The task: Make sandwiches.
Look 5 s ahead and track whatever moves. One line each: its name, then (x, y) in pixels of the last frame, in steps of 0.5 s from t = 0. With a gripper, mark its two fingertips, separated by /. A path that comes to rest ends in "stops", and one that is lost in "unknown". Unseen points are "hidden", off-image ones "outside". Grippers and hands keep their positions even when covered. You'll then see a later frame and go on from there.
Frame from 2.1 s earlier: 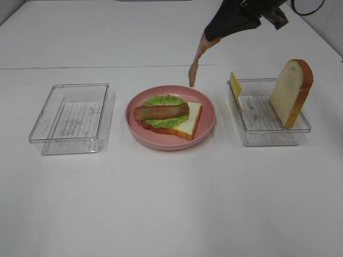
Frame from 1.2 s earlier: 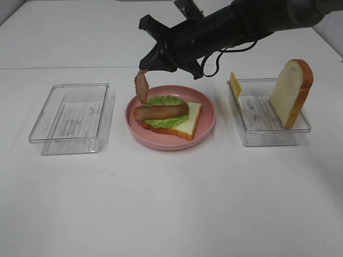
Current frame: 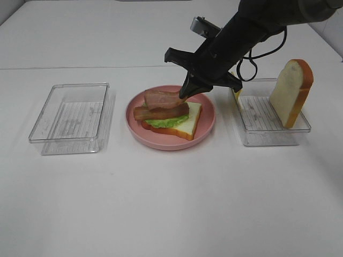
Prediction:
pinkish bacon strip: (165, 100) (169, 107) (172, 109) (175, 111) stops
yellow cheese slice: (236, 90) (236, 90) (236, 90) (236, 90) (236, 90) (236, 90) (236, 90) (236, 90) (236, 89) (235, 89) (215, 72)
black robot gripper: (180, 96)/(182, 99) (184, 102)/(191, 104) (193, 85)/(211, 86) (202, 67)/(232, 67) (210, 57)/(248, 55) (217, 67)/(248, 65) (224, 77)/(249, 75) (225, 86)/(246, 84) (225, 88)/(240, 86) (230, 84)/(235, 83) (213, 65)/(215, 66)

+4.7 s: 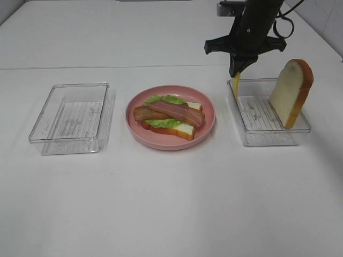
yellow cheese slice: (236, 83) (197, 63) (155, 72) (147, 97) (162, 106) (167, 108) (169, 111) stops
black robot gripper: (232, 77)/(234, 77) (196, 55)/(199, 57) (154, 64)/(157, 66) (146, 92)/(149, 93) (170, 100)/(172, 101) (171, 102)/(185, 99) (166, 93)/(194, 91) (213, 66)/(249, 62) (268, 37)/(310, 29) (282, 35)/(317, 34) (281, 47)/(314, 47)

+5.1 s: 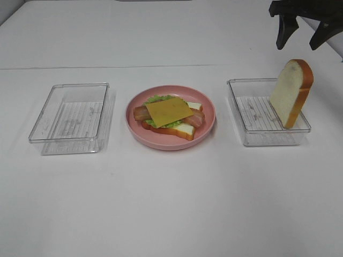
white bread slice: (291, 93) (291, 93) (287, 92) (281, 76) (245, 47) (205, 67) (165, 88) (157, 96) (162, 100) (166, 104) (166, 104)
black robot gripper: (280, 49)/(313, 49) (281, 70)/(314, 70) (289, 79)/(304, 75) (286, 62)/(301, 59) (256, 31)/(273, 31) (216, 53)/(231, 56) (176, 76)/(189, 81) (176, 84)/(194, 90) (189, 86)/(216, 93) (207, 87)/(242, 93) (276, 51)/(322, 47)

